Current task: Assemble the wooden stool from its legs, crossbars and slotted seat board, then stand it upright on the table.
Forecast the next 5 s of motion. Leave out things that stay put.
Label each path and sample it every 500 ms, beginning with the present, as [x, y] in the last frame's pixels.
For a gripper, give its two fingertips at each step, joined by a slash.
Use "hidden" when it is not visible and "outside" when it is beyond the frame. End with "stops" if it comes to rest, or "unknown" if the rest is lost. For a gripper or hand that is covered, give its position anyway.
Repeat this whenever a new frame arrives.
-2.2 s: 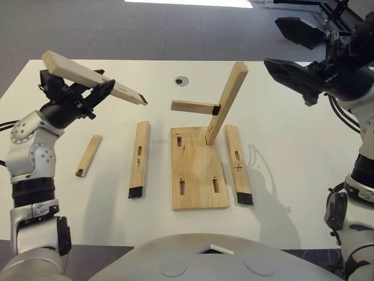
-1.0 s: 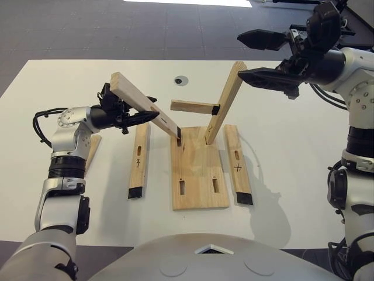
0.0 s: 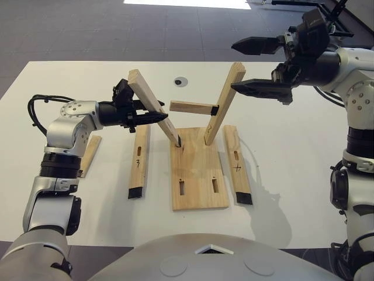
wooden leg marked 1: [154, 107] [156, 106] [159, 105] [160, 103] [161, 102] [162, 102] [164, 103] [167, 105] stops
left gripper: [165, 104]/[168, 115] [167, 103]/[171, 114] [170, 102]/[173, 114] [171, 99]/[174, 111] [172, 99]/[175, 110] [173, 100]/[176, 111] [174, 102]/[177, 112] [175, 105]/[180, 116] stops
right gripper: [231, 47]/[231, 86] [230, 49]/[228, 85] [224, 63]/[222, 94] [221, 65]/[220, 97] [224, 65]/[222, 97] [227, 65]/[226, 97] [229, 65]/[228, 97] [227, 65]/[224, 98] [219, 53]/[213, 90] [207, 7]/[185, 60] [198, 36]/[178, 81]

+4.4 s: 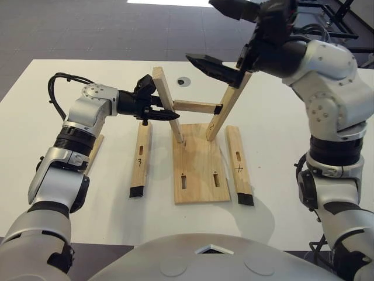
wooden leg marked 1: [168, 105] [167, 105] [167, 106] [166, 107] [165, 108] [165, 108] [166, 106] [165, 106] [164, 105] [161, 103] [157, 95]
wooden leg marked 2: [229, 102] [228, 102] [228, 102] [227, 102] [226, 102] [226, 102] [226, 101] [226, 101] [225, 100] [221, 99] [207, 99]
short wooden crossbar: [198, 107] [197, 107] [197, 108] [196, 109] [195, 110] [195, 110] [196, 111] [195, 110] [194, 110] [190, 109] [180, 104]
slotted wooden seat board: [199, 163] [199, 163] [199, 163] [199, 163] [199, 163] [199, 163] [199, 163] [198, 163] [197, 162] [193, 160] [178, 157]
wooden leg marked 3: [141, 159] [141, 159] [141, 159] [140, 160] [140, 160] [140, 160] [140, 160] [139, 160] [139, 160] [139, 160] [128, 157]
left gripper: [175, 105]/[180, 116] [175, 106]/[180, 117] [175, 107]/[179, 117] [173, 109]/[179, 119] [172, 110]/[178, 121] [172, 110]/[177, 121] [173, 110]/[177, 121] [172, 110]/[175, 121] [171, 109]/[174, 120] [168, 108]/[171, 119] [165, 118]/[169, 131]
right gripper: [209, 1]/[186, 56] [200, 30]/[180, 76] [191, 54]/[175, 94] [187, 58]/[175, 99] [184, 61]/[175, 102] [179, 67]/[174, 107] [198, 38]/[179, 78] [256, 62]/[237, 86] [251, 67]/[239, 87] [242, 69]/[232, 88] [220, 77]/[211, 99]

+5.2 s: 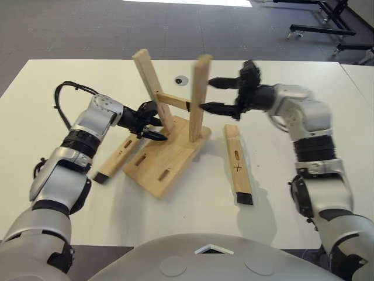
wooden leg marked 1: [154, 91] [164, 80] [165, 80] [165, 80] [165, 80] [165, 81] [167, 83] [169, 84] stops
wooden leg marked 2: [199, 98] [216, 94] [216, 94] [216, 94] [216, 94] [217, 95] [220, 97] [222, 94] [224, 87] stops
short wooden crossbar: [174, 101] [188, 94] [189, 94] [189, 94] [189, 94] [189, 95] [192, 97] [194, 96] [197, 92] stops
slotted wooden seat board: [168, 155] [175, 144] [175, 144] [175, 144] [175, 144] [176, 145] [177, 147] [183, 147] [191, 144] [194, 142] [194, 142]
wooden leg marked 3: [121, 155] [115, 143] stops
left gripper: [164, 125]/[168, 139] [165, 107]/[172, 131] [139, 49]/[154, 79] [135, 37]/[151, 62] [147, 52]/[159, 68] [165, 53]/[171, 67] [168, 56]/[174, 70] [166, 57]/[173, 74] [163, 56]/[171, 75] [162, 48]/[173, 63] [160, 26]/[181, 35]
right gripper: [207, 82]/[199, 106] [231, 73]/[218, 96] [234, 22]/[215, 59] [221, 13]/[203, 58] [204, 28]/[190, 76] [205, 29]/[191, 77] [213, 34]/[199, 77] [224, 39]/[206, 77] [225, 40]/[208, 77] [226, 34]/[208, 65] [228, 18]/[207, 35]

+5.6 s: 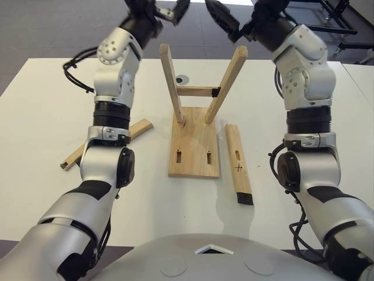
wooden leg marked 3: [115, 143] [115, 143] [115, 143] [116, 144] [115, 145] [118, 149] stops
short wooden crossbar: [82, 152] [82, 152] [82, 152] [83, 152] [82, 152] [82, 152] [82, 152] [85, 153] [89, 155] stops
left gripper: [158, 0]/[191, 0] [159, 0]/[189, 0] [140, 20]/[169, 23] [58, 107]/[91, 120] [70, 127]/[97, 142] [75, 138]/[98, 157] [71, 148]/[93, 165] [74, 150]/[89, 161] [81, 150]/[90, 157] [83, 149]/[90, 155] [83, 147]/[89, 156]
right gripper: [231, 0]/[205, 0] [237, 0]/[213, 6] [249, 0]/[227, 14] [273, 0]/[257, 27] [263, 0]/[248, 26] [259, 1]/[243, 29] [261, 0]/[244, 26] [260, 0]/[243, 24] [261, 0]/[243, 22] [258, 1]/[239, 23] [253, 2]/[234, 27]

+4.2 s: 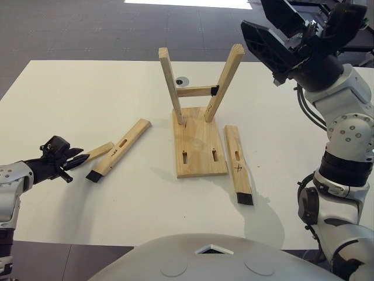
wooden leg marked 3: [119, 150] [119, 150] [119, 150] [119, 150] [122, 154] [126, 157] [130, 158] [134, 160] stops
short wooden crossbar: [91, 156] [91, 156] [91, 156] [91, 156] [94, 161] [97, 166] [99, 171] [108, 162] [141, 91] [169, 36] [175, 43]
left gripper: [84, 150]/[90, 155] [83, 148]/[89, 156] [82, 146]/[89, 156] [82, 150]/[90, 162] [85, 160]/[90, 168] [87, 166]/[91, 175] [89, 172]/[92, 181] [96, 164]/[101, 173] [127, 100]/[136, 111] [153, 50]/[165, 63] [159, 55]/[170, 68]
right gripper: [261, 0]/[243, 21] [256, 1]/[237, 25] [252, 2]/[232, 29] [250, 0]/[231, 28] [251, 0]/[233, 25] [251, 0]/[233, 25] [250, 0]/[232, 26] [245, 1]/[226, 25] [217, 5]/[199, 16] [193, 9]/[175, 11] [180, 17]/[164, 20]

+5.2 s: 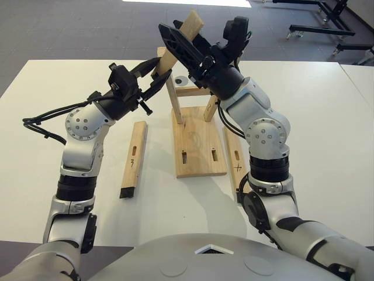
short wooden crossbar: [178, 45] [179, 49] [179, 47] [250, 101] [251, 116] [253, 130] [254, 140] [256, 143] [258, 146] [257, 143] [257, 148]
left gripper: [161, 57]/[172, 70] [163, 60]/[174, 73] [156, 52]/[172, 70] [89, 25]/[115, 37] [69, 17]/[96, 27] [49, 10]/[77, 17] [37, 6]/[66, 12] [39, 7]/[67, 12] [40, 8]/[68, 13] [45, 9]/[73, 14] [52, 9]/[79, 17]
right gripper: [174, 20]/[160, 24] [180, 17]/[174, 19] [183, 13]/[178, 15] [261, 68]/[255, 68] [261, 88]/[255, 88] [261, 108]/[254, 108] [262, 121]/[255, 121] [264, 124]/[258, 124] [266, 127]/[260, 127] [266, 124]/[260, 124] [267, 129]/[260, 128]

